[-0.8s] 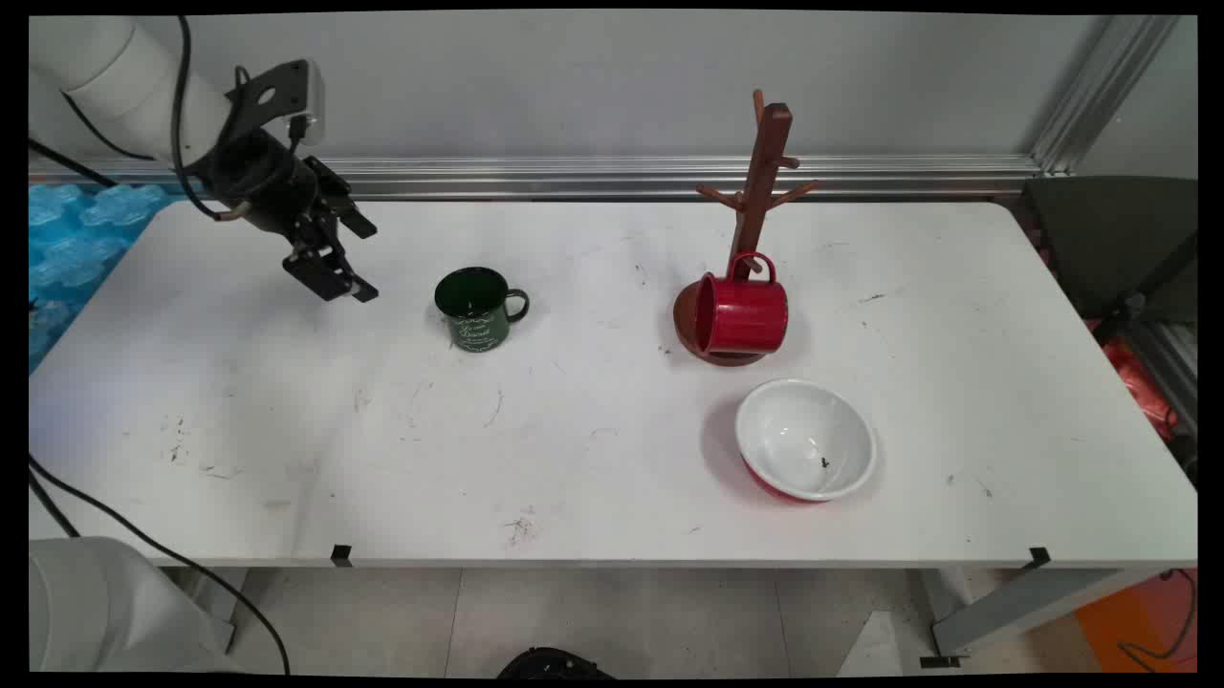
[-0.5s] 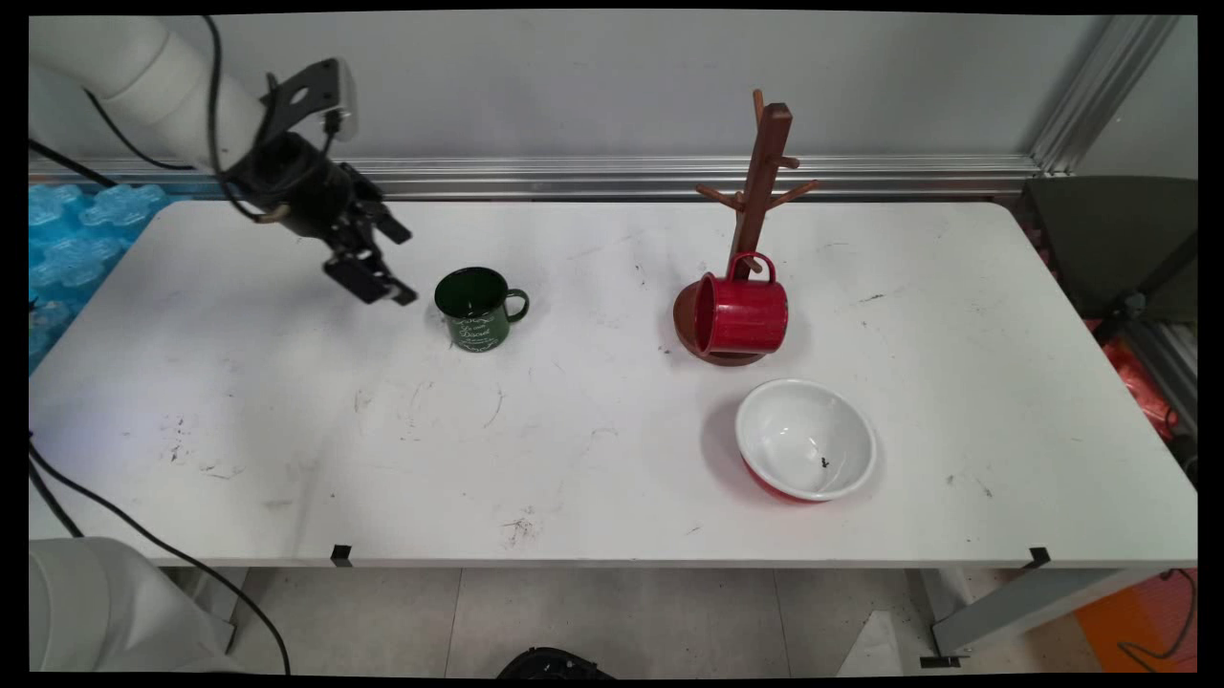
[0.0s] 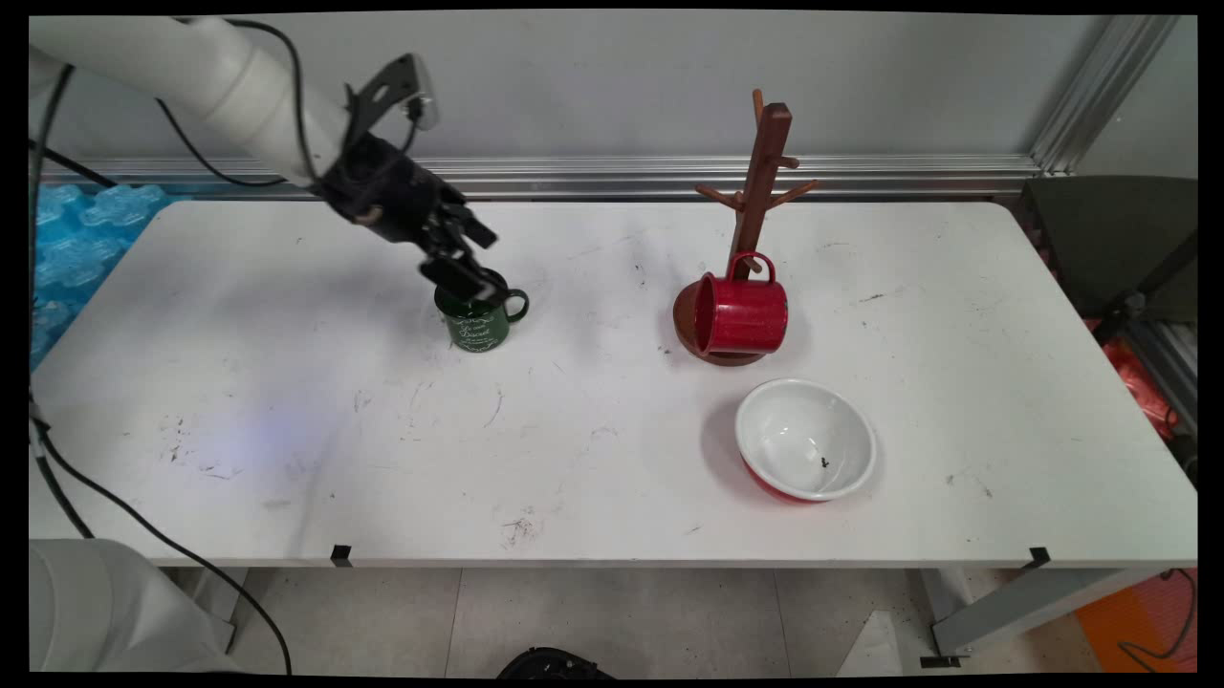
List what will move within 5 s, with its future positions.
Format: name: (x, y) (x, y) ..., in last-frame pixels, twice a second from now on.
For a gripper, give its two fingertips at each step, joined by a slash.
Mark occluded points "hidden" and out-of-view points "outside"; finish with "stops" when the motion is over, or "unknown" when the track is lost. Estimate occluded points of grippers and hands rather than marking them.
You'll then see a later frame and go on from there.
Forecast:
black two-finger gripper: (497, 296)/(492, 241) (578, 312)/(563, 259) (620, 324)/(601, 271) (658, 335)/(637, 283) (688, 340)/(666, 289) (714, 340)/(693, 293) (729, 340)/(710, 298) (738, 339)/(721, 303) (747, 336)/(737, 317) stops

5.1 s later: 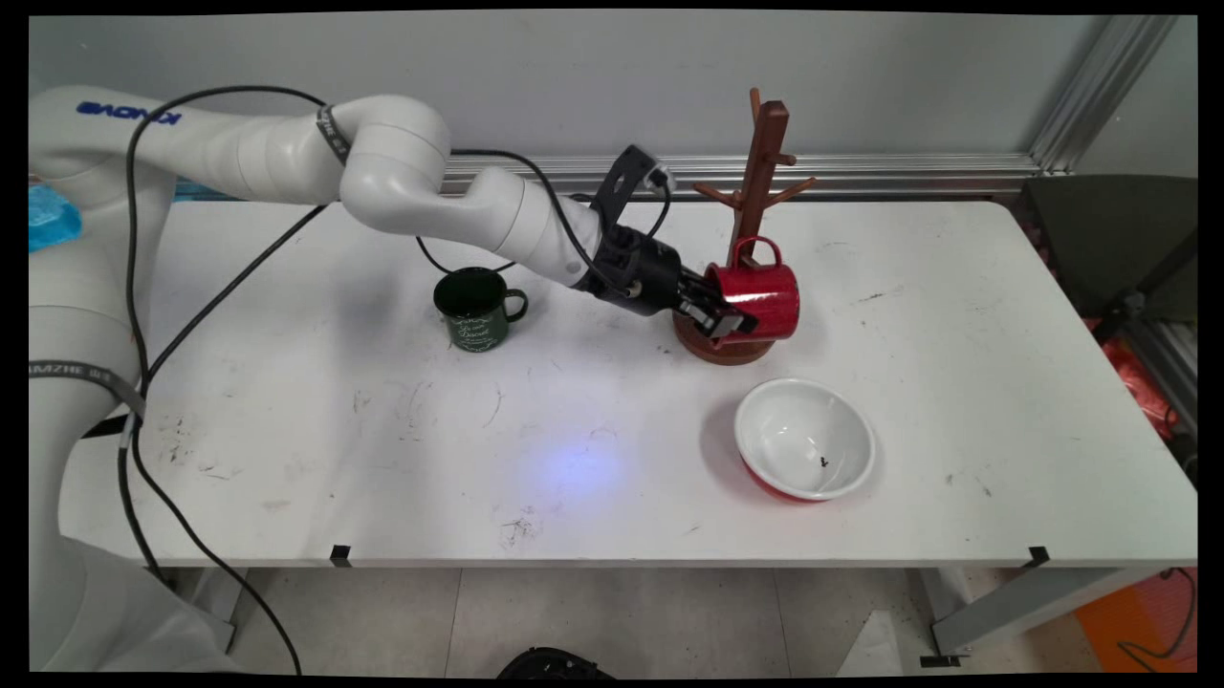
red mug: (753, 300) (757, 306) (761, 313) (702, 330) (632, 335) (578, 333) (541, 335) (505, 337) (479, 346) (468, 356) (465, 362)
black two-finger gripper: (753, 325)/(746, 315) (757, 331)/(749, 321) (761, 337)/(753, 326) (694, 357)/(690, 343) (614, 364)/(614, 350) (553, 362)/(555, 349) (515, 365)/(520, 352) (478, 368)/(485, 354) (452, 376)/(461, 364) (443, 386)/(453, 375) (442, 392)/(451, 381)

